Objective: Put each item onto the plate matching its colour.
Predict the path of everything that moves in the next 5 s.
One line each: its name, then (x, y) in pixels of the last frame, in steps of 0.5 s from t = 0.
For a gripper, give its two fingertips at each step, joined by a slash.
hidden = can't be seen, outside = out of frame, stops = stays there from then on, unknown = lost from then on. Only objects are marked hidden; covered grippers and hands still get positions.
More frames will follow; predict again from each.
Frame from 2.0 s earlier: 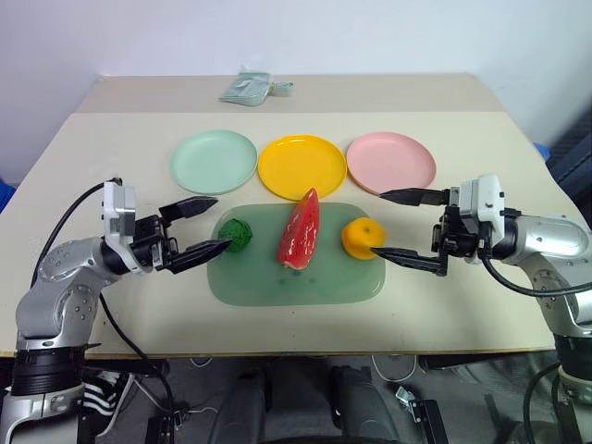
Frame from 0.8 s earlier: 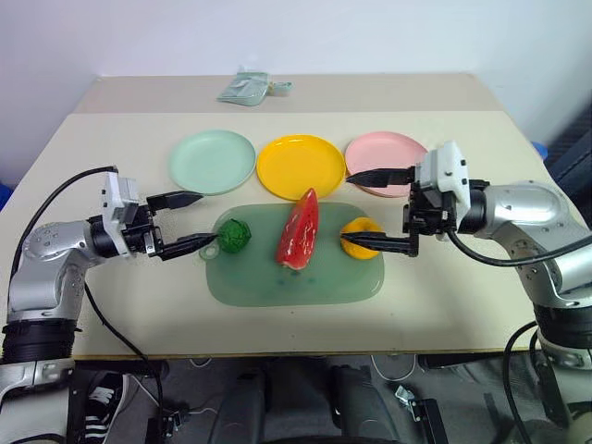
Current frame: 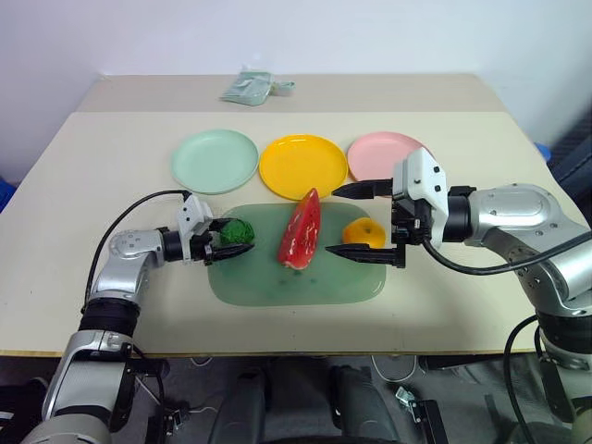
green round vegetable: (235, 235) (193, 136) (206, 164) (208, 165) (208, 165) (211, 165) (201, 167) stops
left gripper: (237, 220)/(254, 245) (185, 130)/(216, 135) (195, 148)/(216, 139) (223, 129)/(248, 153) (237, 167)/(249, 201) (234, 166)/(246, 199) (241, 167)/(253, 201) (237, 166)/(248, 200) (238, 166)/(250, 198) stops
right gripper: (331, 192)/(325, 248) (327, 175)/(316, 229) (327, 173)/(316, 226) (337, 155)/(318, 203) (340, 154)/(316, 194) (298, 161)/(290, 165) (285, 173)/(278, 179) (287, 198)/(281, 204) (288, 185)/(281, 193) (278, 197)/(270, 205) (282, 211)/(276, 219)

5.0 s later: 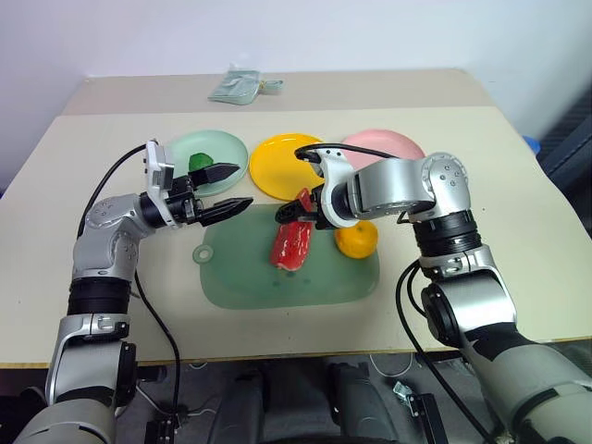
red watermelon slice: (292, 232) (292, 233) (291, 234) (294, 231) (320, 206) (354, 175) (388, 144) (387, 152) (392, 154) (399, 156) (398, 156)
left gripper: (240, 166)/(254, 199) (241, 167)/(255, 199) (241, 167)/(255, 200) (241, 167)/(256, 201) (241, 172)/(255, 205) (240, 178)/(254, 211) (239, 183)/(253, 216) (239, 183)/(253, 217) (235, 192)/(246, 228) (240, 197)/(250, 234) (240, 204)/(248, 242)
right gripper: (282, 211)/(276, 219) (284, 218)/(276, 228) (286, 225)/(276, 236) (298, 220)/(289, 232) (322, 192)/(316, 209) (354, 156)/(351, 180) (386, 120)/(387, 151) (389, 135)/(376, 151) (364, 161)/(343, 194) (363, 209)/(346, 242) (366, 216)/(347, 248)

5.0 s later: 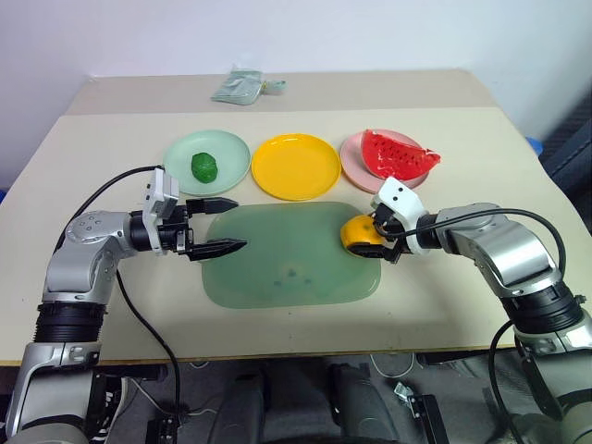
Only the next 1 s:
orange fruit: (362, 236) (331, 170) (310, 167)
left gripper: (240, 204)/(248, 242) (229, 175)/(250, 209) (220, 177)/(249, 201)
right gripper: (366, 216)/(347, 248) (335, 152)/(314, 182) (303, 147)/(288, 169)

